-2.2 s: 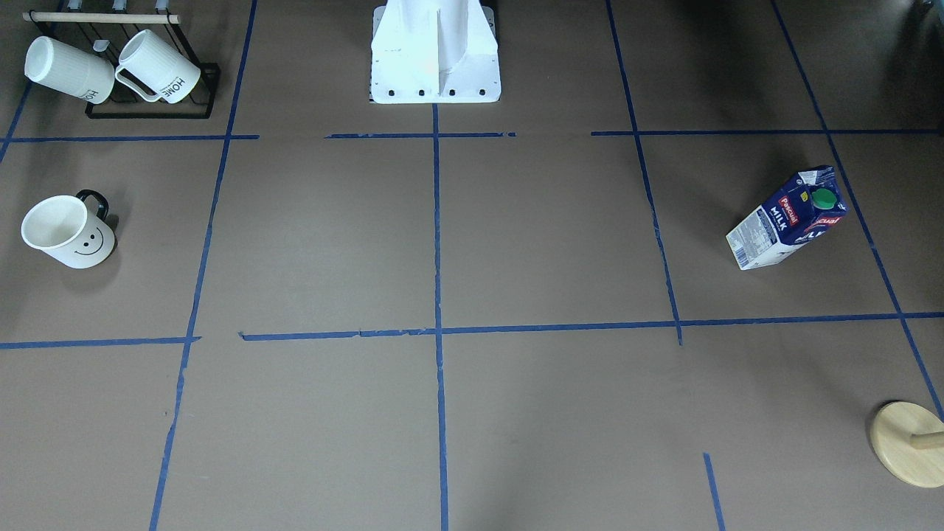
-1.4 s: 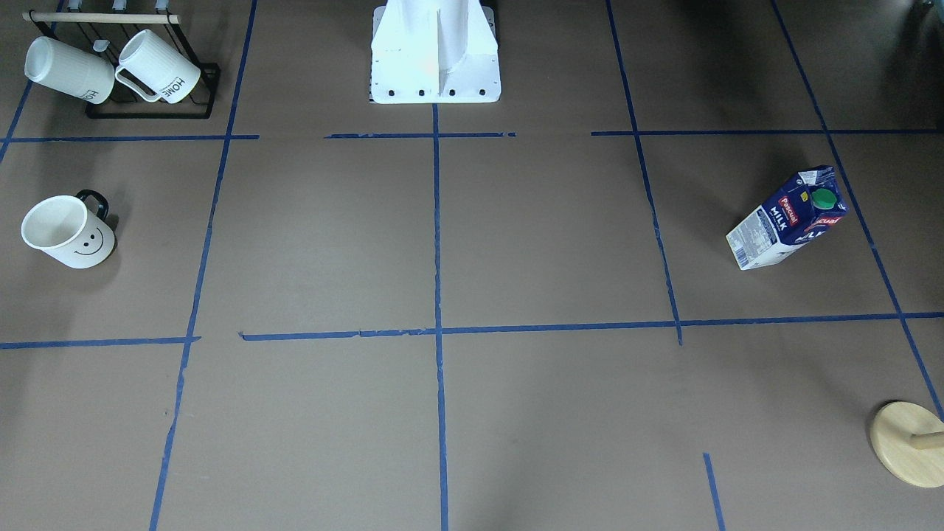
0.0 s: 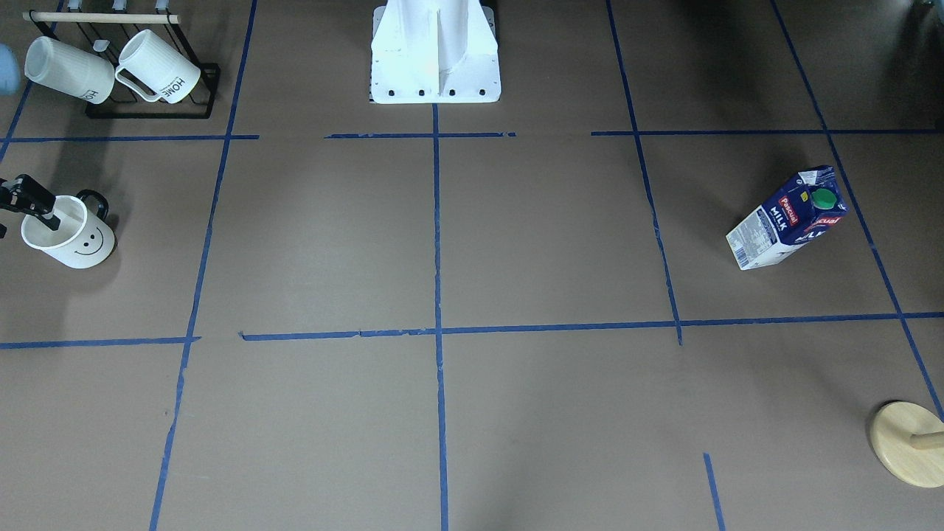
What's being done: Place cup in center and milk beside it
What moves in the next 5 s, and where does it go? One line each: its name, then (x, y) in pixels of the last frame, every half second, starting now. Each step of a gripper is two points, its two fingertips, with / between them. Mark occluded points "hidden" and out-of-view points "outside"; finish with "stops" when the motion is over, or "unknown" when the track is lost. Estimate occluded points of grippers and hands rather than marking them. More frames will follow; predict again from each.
white mug with black handle: (69, 230) (75, 230) (97, 242) (163, 271) (261, 269) (358, 267) (417, 266) stops
robot's left gripper: outside/(936, 131) outside/(935, 132) outside/(936, 132) outside/(936, 132) outside/(936, 133) outside/(936, 134) outside/(936, 134) outside/(936, 134) outside/(940, 140) outside outside
robot's right gripper: (35, 235)/outside (39, 249)/(24, 252) (54, 262)/(52, 262) (153, 303)/(150, 304) (323, 300)/(320, 300) (384, 280)/(381, 280) (381, 284)/(378, 284) (386, 286)/(376, 287) (374, 296)/(323, 298) (231, 301)/(161, 313) (8, 259)/outside

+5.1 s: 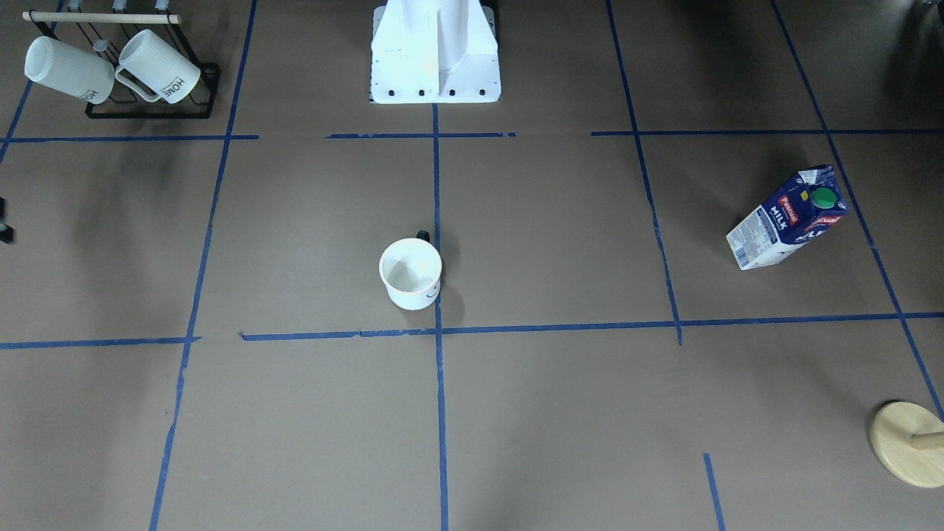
blue and white milk carton: (786, 220) (786, 220) (786, 220) (785, 220) (785, 220) (784, 220) (771, 229) (670, 241) (517, 249) (469, 255) (470, 257)
robot's left gripper: outside outside (912, 202)/(855, 204) (865, 202)/(814, 208) (841, 202)/(790, 207) (825, 207)/(784, 211) (798, 219)/(775, 221) (702, 226)/(674, 228) (529, 238)/(501, 241) (477, 253)/(450, 256) (480, 255)/(448, 258)

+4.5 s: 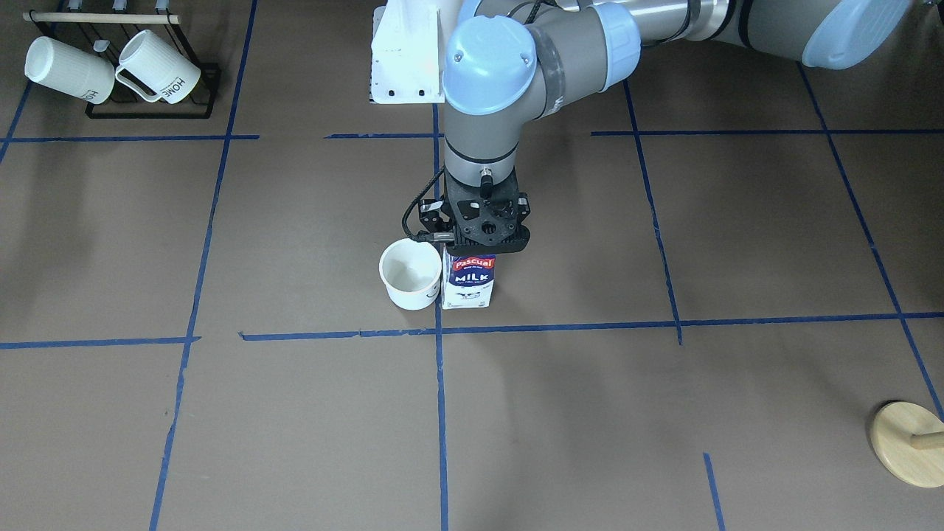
robot's left gripper: (477, 253)/(450, 256) (480, 255)/(448, 258) (503, 245)/(438, 246) (625, 227)/(556, 219) (849, 220)/(781, 203) outside/(904, 169) outside/(919, 138) outside/(921, 131) stops

